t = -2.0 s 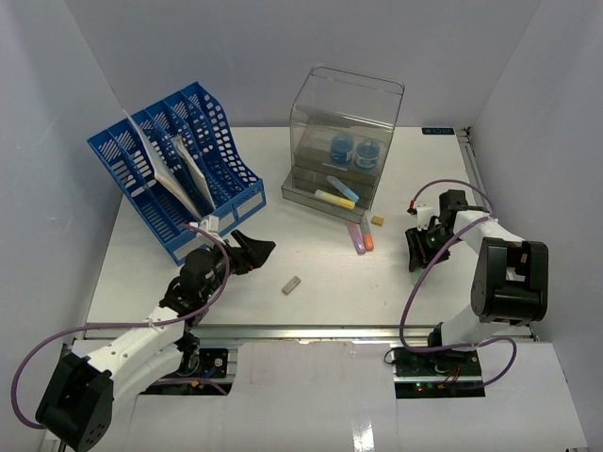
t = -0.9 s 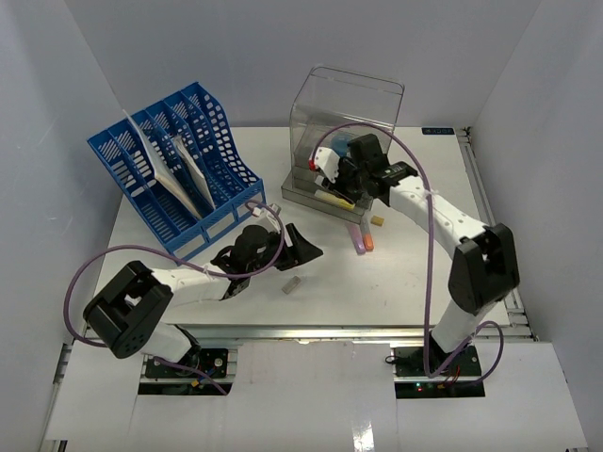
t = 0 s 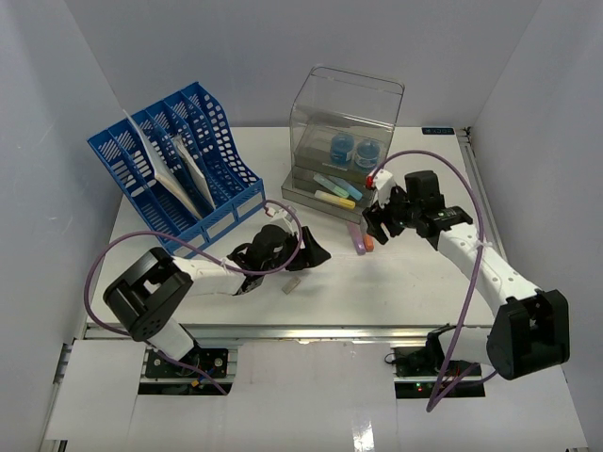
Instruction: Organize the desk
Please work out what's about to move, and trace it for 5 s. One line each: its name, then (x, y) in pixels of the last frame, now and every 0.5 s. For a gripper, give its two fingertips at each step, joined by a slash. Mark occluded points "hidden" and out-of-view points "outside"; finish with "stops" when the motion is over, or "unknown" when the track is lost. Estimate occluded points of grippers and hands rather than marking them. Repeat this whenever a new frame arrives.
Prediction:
orange highlighter: (367, 234) (367, 234) (365, 233) (369, 233) (374, 243) (376, 248) (377, 247) (373, 227) hidden hidden hidden
robot's left gripper: (312, 258)/(330, 256) (308, 259)/(325, 256) (306, 259)/(324, 257) (307, 259)/(325, 257) (309, 262)/(326, 259) (327, 260)/(348, 257) (326, 257)/(349, 253) (322, 259)/(347, 255) (321, 261)/(346, 255) (328, 253)/(354, 246) (340, 244)/(365, 239)
robot's right gripper: (366, 231)/(382, 215) (365, 230)/(382, 224) (365, 232)/(379, 228) (367, 232)/(373, 230) (376, 240)/(376, 240) (373, 245)/(380, 240) (369, 252)/(381, 245) (378, 247)/(383, 243) (343, 191)/(347, 185) (348, 205)/(367, 180) (394, 223)/(417, 204)

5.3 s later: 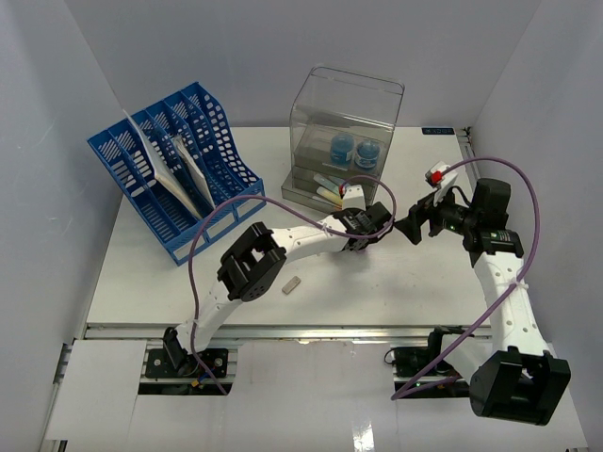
orange highlighter: (330, 204) (327, 204) (326, 205) (326, 205) (326, 205) (326, 205) (326, 205) hidden hidden (344, 179) (344, 178)
purple highlighter: (358, 236) hidden (331, 260) (309, 231) (322, 186) (331, 196) (330, 194) hidden hidden hidden hidden
clear upper drawer: (329, 195) (323, 194) (323, 195) (323, 195) (323, 195) (323, 195) (324, 193) (333, 172) (336, 165) stops
robot's left gripper: (343, 238)/(363, 235) (343, 242)/(351, 241) (327, 269)/(335, 269) (300, 216)/(306, 212) (320, 191)/(326, 184) (322, 189)/(340, 179) (261, 235)/(281, 232) (260, 254)/(278, 250) (295, 234)/(312, 230) (331, 209)/(338, 206) (328, 192)/(338, 184)
robot's right gripper: (394, 223)/(416, 203) (395, 225)/(417, 205) (396, 223)/(417, 204) (395, 224)/(417, 206) (395, 226)/(416, 208) (378, 260)/(382, 228) (318, 232)/(317, 230) (321, 215)/(327, 197) (332, 214)/(342, 187) (371, 235)/(385, 208) (373, 244)/(386, 216)

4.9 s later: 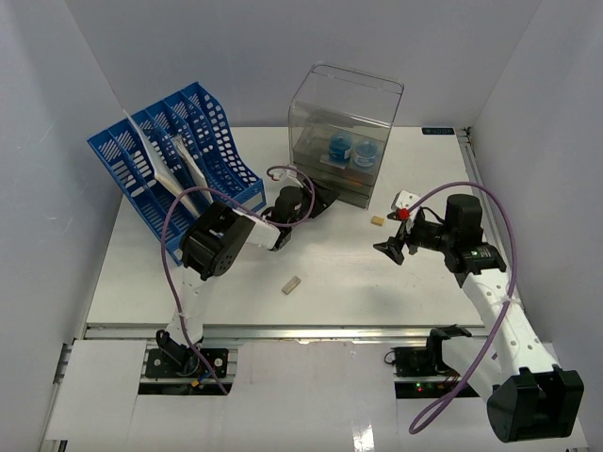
small yellow eraser: (377, 220) (377, 220) (377, 220) (377, 220) (377, 220) (377, 220) (377, 220) (377, 221) (362, 237) hidden (338, 215)
clear lower drawer: (335, 177) (336, 176) (332, 191) (328, 205) stops
robot's left gripper: (329, 200)/(338, 193) (333, 190)/(337, 186) (334, 192)/(336, 191) (327, 222)/(331, 220) (325, 228)/(341, 228) (283, 233)/(306, 241) (259, 259)/(281, 265) (257, 270)/(279, 273) (258, 283)/(281, 284) (276, 280)/(300, 285) (298, 277)/(306, 279)
robot's right gripper: (373, 244)/(386, 217) (374, 244)/(387, 216) (376, 244)/(389, 216) (378, 241)/(393, 215) (382, 249)/(391, 220) (383, 237)/(385, 209) (379, 237)/(380, 213) (377, 225)/(377, 219) (366, 242)/(366, 236) (338, 207)/(343, 195) (345, 213)/(358, 188)

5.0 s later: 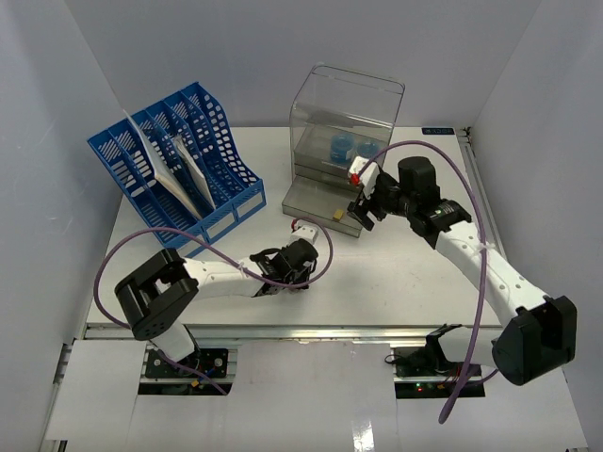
grey eraser: (296, 286) (297, 287) (298, 288) hidden hidden (298, 286) (307, 217) (335, 204) (339, 205) hidden hidden
clear lower drawer: (328, 205) (328, 205) (328, 205) (328, 205) (328, 205) (328, 205) (328, 205) (328, 205) (328, 205) (329, 202) (338, 176)
robot's left gripper: (300, 277)/(307, 279) (305, 277)/(309, 278) (316, 222)/(329, 221) (299, 272)/(314, 287) (293, 275)/(305, 291) (303, 276)/(306, 279) (311, 202)/(314, 201) (320, 188)/(333, 182) (303, 199)/(322, 205) (249, 231)/(273, 244) (247, 241)/(271, 251)
robot's right gripper: (347, 213)/(360, 188) (368, 223)/(387, 195) (373, 228)/(393, 202) (371, 237)/(389, 211) (373, 236)/(391, 211) (374, 237)/(392, 212) (376, 240)/(394, 216) (372, 253)/(386, 224) (351, 242)/(351, 236) (322, 225)/(322, 223) (338, 207)/(347, 190)

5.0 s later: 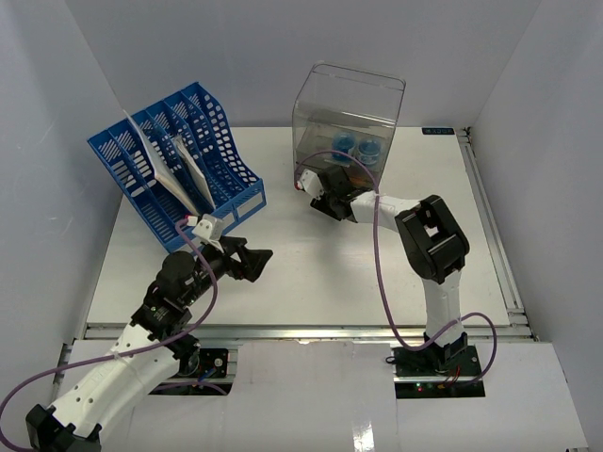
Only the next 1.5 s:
robot's left gripper: (247, 239)/(271, 250) (248, 241)/(272, 252) (241, 230)/(266, 245) (229, 242)/(255, 257)
robot's right gripper: (338, 208)/(346, 193) (336, 222)/(349, 196) (421, 205)/(455, 197) (424, 223)/(457, 221)

